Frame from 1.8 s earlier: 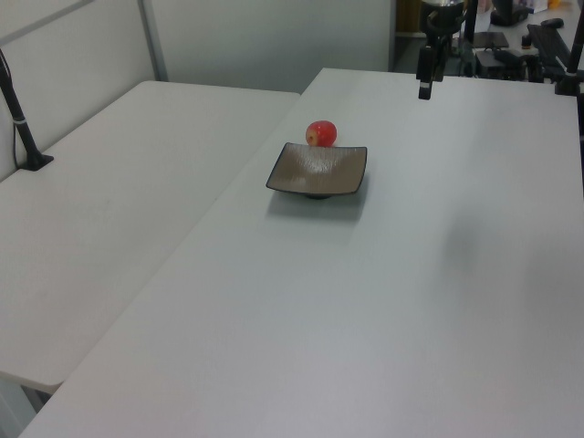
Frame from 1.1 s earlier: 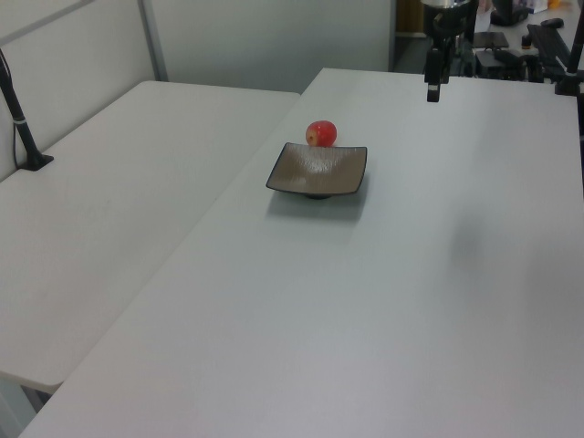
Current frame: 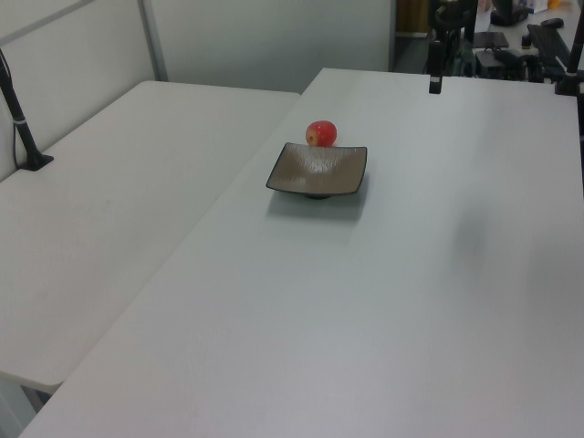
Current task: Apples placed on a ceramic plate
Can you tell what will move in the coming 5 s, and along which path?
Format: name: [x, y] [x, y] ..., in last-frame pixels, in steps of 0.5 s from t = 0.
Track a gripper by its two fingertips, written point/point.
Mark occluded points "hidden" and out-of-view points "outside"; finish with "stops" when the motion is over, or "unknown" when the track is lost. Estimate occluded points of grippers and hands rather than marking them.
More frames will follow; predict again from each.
gripper: [446, 77]/[434, 93] [433, 86]/[417, 102] [405, 98]/[380, 110] [396, 102]/[370, 112] [400, 107]/[370, 115] [395, 106]/[364, 113] [379, 114]/[346, 116] [356, 131]/[323, 128] [358, 116]/[327, 116] [358, 108]/[330, 112] [346, 113]/[320, 120]

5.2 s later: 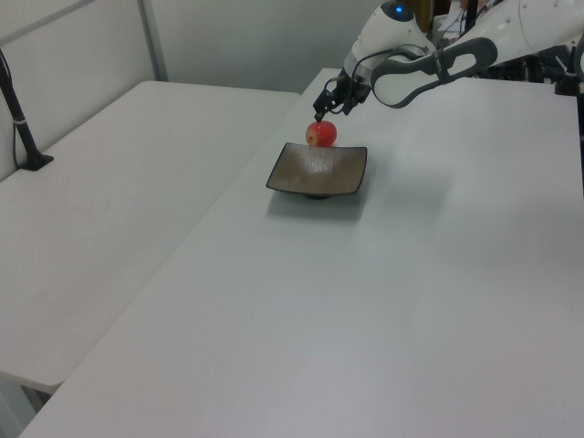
red apple: [321, 134] [321, 134] [321, 134] [321, 134] [321, 134] [322, 133] [319, 115] [314, 97] [312, 110] [314, 143] [322, 167]
gripper: [344, 113]/[318, 119] [341, 115]/[316, 122] [339, 129]/[314, 137] [338, 129]/[314, 137] [335, 127]/[310, 135] [333, 135]/[314, 141] [330, 127]/[311, 133] [326, 89]/[306, 94] [323, 108]/[304, 114] [326, 142]/[308, 152] [332, 140]/[309, 154]

